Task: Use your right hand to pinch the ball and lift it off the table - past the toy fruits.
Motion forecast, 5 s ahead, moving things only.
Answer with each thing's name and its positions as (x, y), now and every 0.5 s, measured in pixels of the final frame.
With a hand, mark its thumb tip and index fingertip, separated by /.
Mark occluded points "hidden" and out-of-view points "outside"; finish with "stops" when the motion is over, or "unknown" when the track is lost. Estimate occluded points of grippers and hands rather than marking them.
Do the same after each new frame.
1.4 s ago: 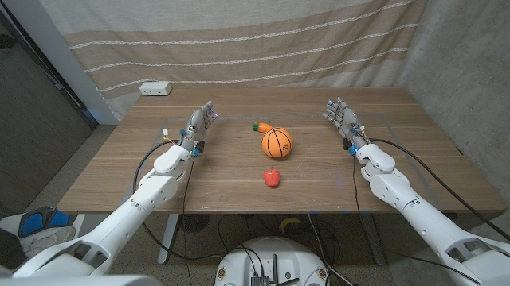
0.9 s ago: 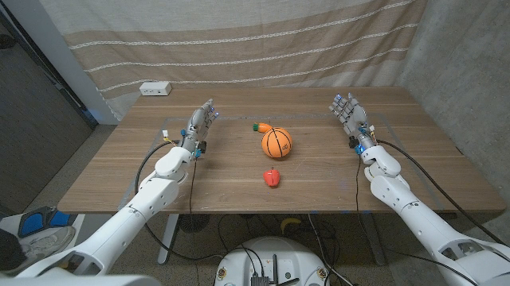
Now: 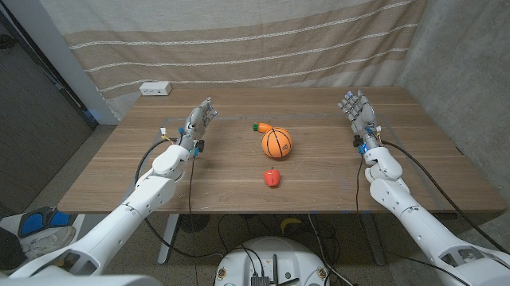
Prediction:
right robot hand: (365, 101)/(359, 91) (367, 94)/(360, 83) (368, 88)/(360, 76) (366, 83)/(356, 69) (357, 80)/(350, 64) (348, 81)/(345, 61) (341, 79)/(338, 61) (332, 77)/(330, 62) (321, 76)/(320, 65) (310, 76)/(311, 68) (302, 81)/(304, 72)

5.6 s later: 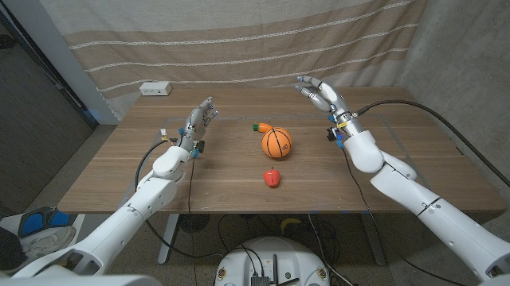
right robot hand: (295, 86)/(298, 77) (288, 91)/(291, 82) (283, 96)/(286, 87) (278, 101)/(281, 92) (273, 107)/(277, 96) (268, 113)/(274, 99) (263, 119)/(272, 101) (262, 125)/(271, 105) (261, 130)/(270, 110) (261, 134)/(270, 116) (263, 140)/(269, 120)

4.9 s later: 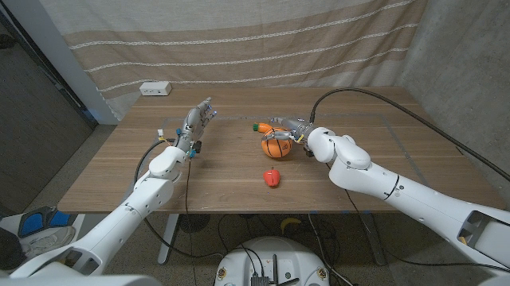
small orange basketball: (277, 143) (277, 145) (278, 146) (279, 148) (278, 148) (278, 144) (279, 136) (280, 128) (281, 120) (287, 113) (293, 106)
right robot hand: (262, 138)/(269, 119) (265, 147)/(269, 123) (267, 149)/(271, 122) (268, 153)/(275, 128) (268, 153)/(276, 128) (268, 149)/(276, 124) (268, 141)/(277, 117) (269, 132)/(278, 109) (270, 123)/(279, 101) (277, 115)/(287, 93) (284, 106)/(296, 86)

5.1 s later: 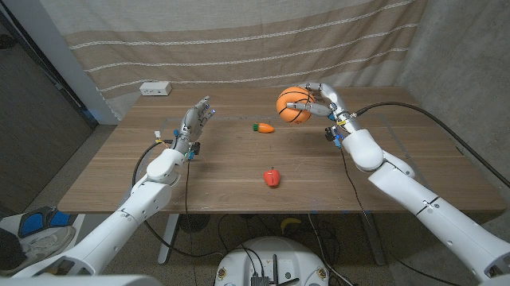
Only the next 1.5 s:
small orange basketball: (296, 105) (304, 100) (312, 98) (316, 97)
right robot hand: (287, 105)/(298, 85) (297, 99)/(310, 82) (306, 95)/(320, 80) (312, 92)/(325, 80)

